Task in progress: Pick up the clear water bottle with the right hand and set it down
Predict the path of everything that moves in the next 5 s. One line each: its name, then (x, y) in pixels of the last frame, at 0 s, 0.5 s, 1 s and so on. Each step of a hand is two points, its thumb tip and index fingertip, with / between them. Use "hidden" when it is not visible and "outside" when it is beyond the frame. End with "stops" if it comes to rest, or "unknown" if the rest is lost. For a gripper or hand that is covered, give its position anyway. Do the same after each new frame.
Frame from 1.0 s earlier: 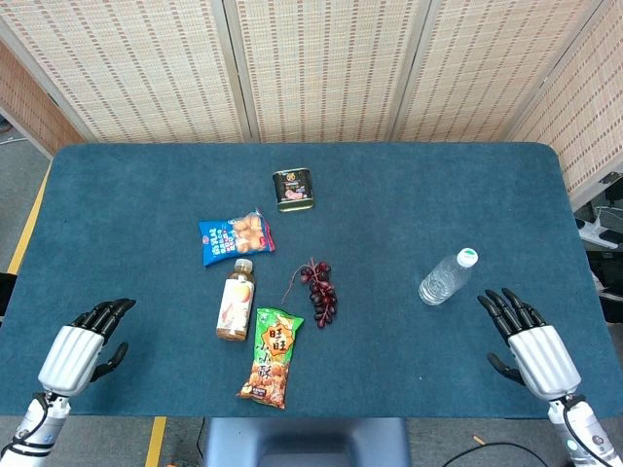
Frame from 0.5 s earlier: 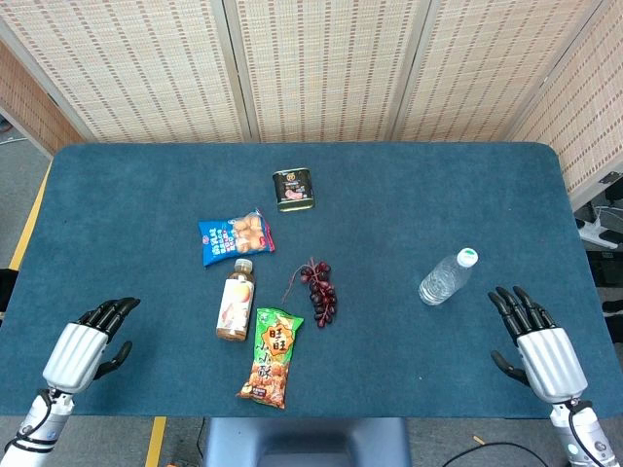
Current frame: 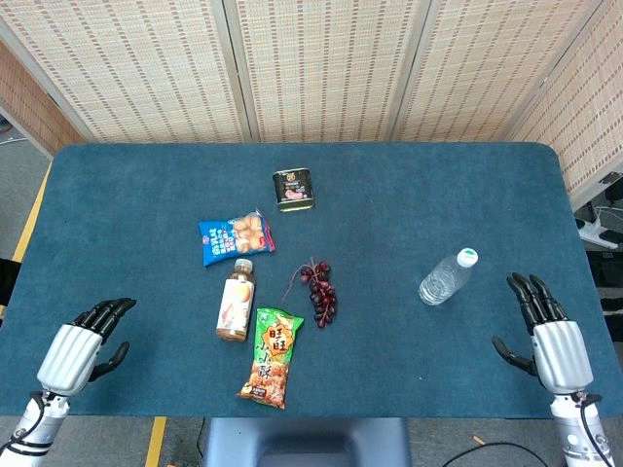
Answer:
clear water bottle: (447, 278) (447, 278) (447, 278) (443, 278) (444, 275) (452, 278) (438, 290) (434, 291) (444, 288) (432, 298) (433, 295)
right robot hand: (494, 339)/(508, 278) (476, 319)/(494, 258) (448, 305)/(471, 253) (433, 299)/(441, 256) (435, 289)/(449, 256) (443, 295)/(443, 258) (432, 309)/(427, 271) (429, 308)/(425, 273) (444, 304)/(436, 269) (435, 314)/(422, 280) (426, 313)/(418, 280)

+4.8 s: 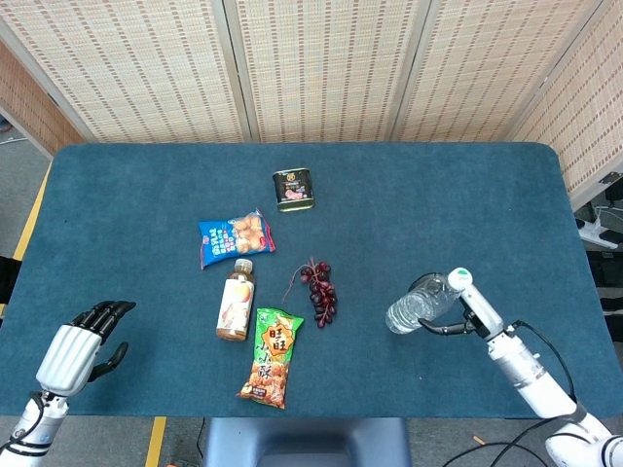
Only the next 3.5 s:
clear water bottle: (425, 303) (445, 284) (426, 295) (449, 283) (431, 285) (416, 289) (418, 295) (429, 291)
right robot hand: (420, 320)/(409, 289) (435, 302)/(432, 267) (426, 318)/(414, 274) (442, 302)/(438, 267) (425, 302)/(421, 268) (411, 304)/(406, 271) (414, 311)/(407, 274) (426, 309)/(422, 252)

